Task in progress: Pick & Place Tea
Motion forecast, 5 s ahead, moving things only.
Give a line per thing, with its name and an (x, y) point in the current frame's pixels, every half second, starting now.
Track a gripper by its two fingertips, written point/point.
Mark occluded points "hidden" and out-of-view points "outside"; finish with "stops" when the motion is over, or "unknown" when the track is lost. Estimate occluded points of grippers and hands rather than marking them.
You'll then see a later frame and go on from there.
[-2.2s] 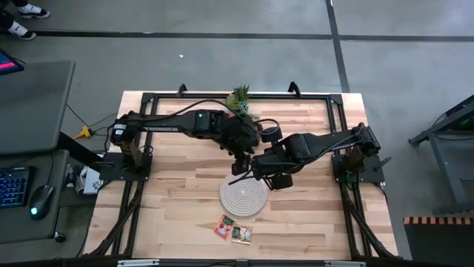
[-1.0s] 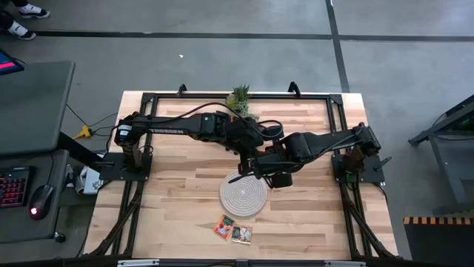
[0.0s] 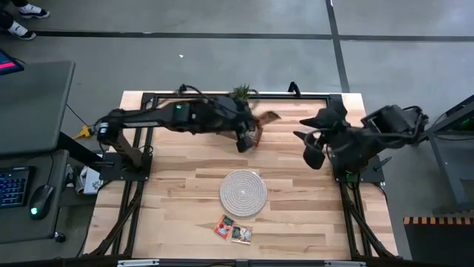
orange tea packet: (267, 118) (276, 115) (275, 126) (279, 133) (279, 134) (280, 134) (280, 134) (279, 140) (277, 148) (275, 152) (273, 150)
robot's left gripper: (259, 121)/(259, 121) (268, 116)/(268, 116) (267, 131)/(267, 131) (273, 138)/(273, 138) (273, 138)/(273, 138) (273, 137)/(273, 137) (273, 137)/(273, 138) (273, 138)/(273, 148) stops
robot's right gripper: (295, 133)/(300, 123) (286, 156)/(292, 146) (291, 153)/(293, 141) (283, 146)/(285, 134) (279, 140)/(279, 129) (274, 136)/(274, 135) (276, 137)/(276, 137) (282, 142)/(282, 141) (280, 157)/(280, 156) (269, 159)/(269, 158) (268, 156)/(268, 155)

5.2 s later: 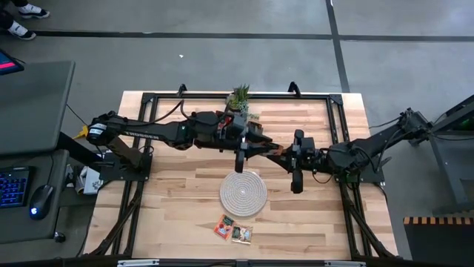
orange tea packet: (272, 150) (271, 149) (271, 147) (258, 132) (247, 123) (242, 122) (236, 120) (236, 122) (235, 124) stops
robot's left gripper: (272, 139)/(272, 146) (272, 142)/(272, 142) (272, 139)/(272, 139) (264, 137)/(264, 137) (245, 113)/(245, 113) (232, 108)/(232, 108) (238, 113)/(238, 113) (239, 116)/(239, 116) (237, 118)/(237, 118) (238, 120)/(238, 120) (242, 121)/(242, 121)
robot's right gripper: (268, 156)/(268, 155) (268, 157)/(268, 156) (275, 159)/(275, 154) (283, 171)/(284, 159) (293, 155)/(296, 144) (297, 140)/(302, 130) (298, 136)/(304, 126) stops

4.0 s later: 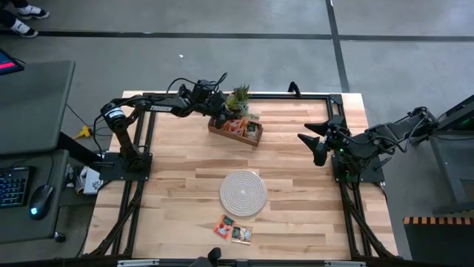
robot's left gripper: (237, 118)/(237, 118) (238, 120)/(238, 120) (242, 121)/(242, 121) (241, 122)/(241, 123) (244, 115)/(245, 118) (242, 97)/(241, 100) (228, 112)/(228, 117) (227, 156)/(229, 162) (227, 198)/(230, 204) (223, 230)/(226, 237) (224, 246)/(227, 252)
robot's right gripper: (298, 135)/(304, 126) (298, 135)/(304, 126) (298, 135)/(304, 125) (298, 135)/(304, 125) (298, 135)/(304, 126) (296, 141)/(301, 131) (296, 152)/(298, 140) (296, 170)/(294, 156) (279, 200)/(276, 186) (260, 217)/(260, 208) (258, 233)/(258, 233)

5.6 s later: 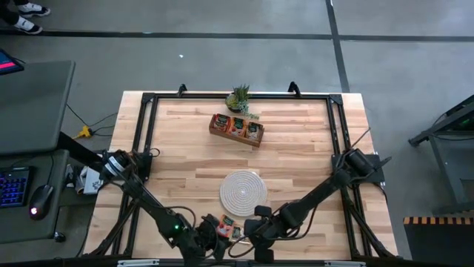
white and green tea packet: (241, 234) (241, 234) (241, 234) (241, 234) (241, 234) (241, 234) (241, 234) (241, 234) (241, 233) (240, 231) (241, 224)
orange tea packet: (224, 226) (224, 226) (225, 226) (228, 227) (231, 227) (232, 228) stops
robot's left gripper: (229, 241)/(233, 245) (229, 242)/(233, 246) (225, 241)/(229, 244) (228, 236)/(233, 238) (229, 233)/(235, 234) (229, 233)/(235, 235) (233, 236)/(238, 238) (235, 237)/(235, 237) (236, 236)/(236, 236) (232, 231)/(232, 231) (232, 221)/(232, 221)

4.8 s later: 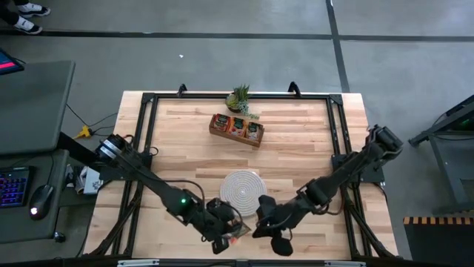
white and green tea packet: (241, 228) (240, 217) (240, 206) (240, 206) (240, 204) (240, 203) (241, 202) (242, 200) (253, 184) (267, 160) (263, 143)
robot's left gripper: (233, 231)/(233, 231) (228, 210)/(228, 210) (233, 206)/(233, 206) (232, 205)/(232, 205) (232, 205)/(232, 205) (231, 205)/(231, 205) (231, 204)/(231, 204) (231, 202)/(231, 206) (224, 178)/(228, 192) (205, 149)/(212, 162) (227, 130)/(235, 143)
robot's right gripper: (254, 237)/(254, 237) (257, 224)/(256, 222) (252, 210)/(250, 199) (246, 213)/(243, 198) (238, 208)/(237, 194) (237, 206)/(236, 194) (235, 199)/(235, 198) (239, 198)/(239, 198) (248, 186)/(248, 186) (273, 156)/(273, 156) (271, 134)/(271, 134)

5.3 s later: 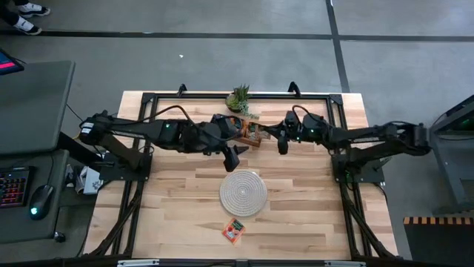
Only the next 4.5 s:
white and green tea packet: (261, 133) (256, 131) (252, 128) (252, 130) (253, 132) stops
robot's left gripper: (244, 135)/(249, 147) (226, 133)/(231, 143) (211, 134)/(215, 143) (200, 132)/(203, 141) stops
robot's right gripper: (264, 129)/(264, 129) (259, 124)/(259, 124) (250, 121)/(250, 121) (252, 125)/(252, 125) (254, 129)/(254, 129) (256, 129)/(256, 129) (254, 133)/(254, 133) (254, 130)/(254, 130) (254, 133)/(256, 131) (253, 133)/(257, 127)

